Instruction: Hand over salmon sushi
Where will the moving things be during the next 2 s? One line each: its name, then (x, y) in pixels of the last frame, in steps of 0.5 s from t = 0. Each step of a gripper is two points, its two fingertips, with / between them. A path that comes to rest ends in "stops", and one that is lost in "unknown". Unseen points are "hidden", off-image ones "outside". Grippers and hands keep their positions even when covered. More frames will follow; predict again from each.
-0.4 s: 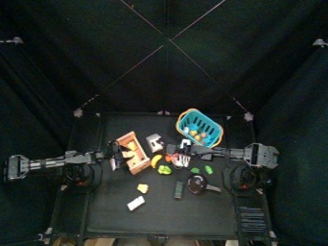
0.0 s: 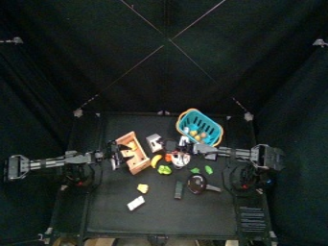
salmon sushi: (162, 144) (153, 155) (150, 155) (148, 155) (147, 155)
robot's left gripper: (132, 148)/(134, 159) (136, 152)/(137, 165) (144, 151)/(145, 164) (146, 149)/(148, 161) (147, 150)/(148, 160)
robot's right gripper: (173, 158)/(174, 149) (159, 161)/(159, 152) (152, 161)/(153, 152) stops

